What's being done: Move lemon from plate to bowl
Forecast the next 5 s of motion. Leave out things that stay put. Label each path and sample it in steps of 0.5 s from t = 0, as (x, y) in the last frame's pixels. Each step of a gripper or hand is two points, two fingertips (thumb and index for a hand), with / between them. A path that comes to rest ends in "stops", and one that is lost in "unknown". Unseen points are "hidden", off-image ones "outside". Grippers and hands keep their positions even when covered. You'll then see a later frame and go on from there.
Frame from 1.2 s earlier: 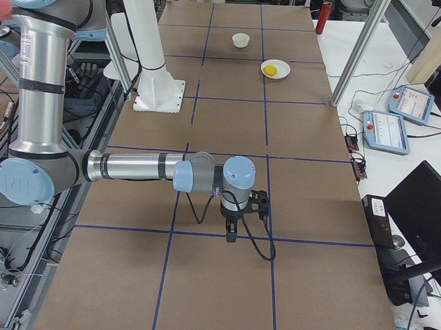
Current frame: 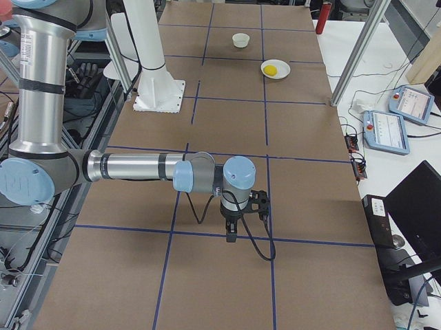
yellow lemon: (270, 70) (270, 70) (270, 70) (270, 70) (270, 70) (270, 70) (272, 66) (276, 55) (275, 45) (264, 37) (254, 30)
right gripper: outside (266, 29)/(265, 24) (270, 45)/(270, 39) (271, 57)/(271, 52) (269, 67)/(269, 61) (268, 74)/(268, 68) (269, 71)/(269, 66) (274, 60)/(274, 55) (273, 50)/(273, 45) (264, 42)/(264, 37) (254, 34)/(254, 30)

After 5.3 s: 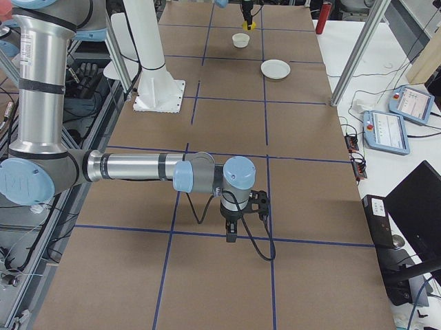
yellow lemon: (249, 25) (244, 31) (241, 35) (239, 39) stops
reacher tool with green handle: hidden hidden hidden hidden hidden hidden hidden (400, 99) (399, 106) (398, 110) (398, 111)
right gripper: (249, 30)/(249, 25) (244, 35)/(244, 31) (241, 38)/(241, 33) (241, 38)/(241, 32) (243, 26)/(243, 21) outside outside outside outside outside outside
human hand: outside outside outside outside outside outside outside (430, 126)/(427, 134) (430, 128)/(424, 136) (428, 131)/(421, 138) (425, 135)/(418, 141)

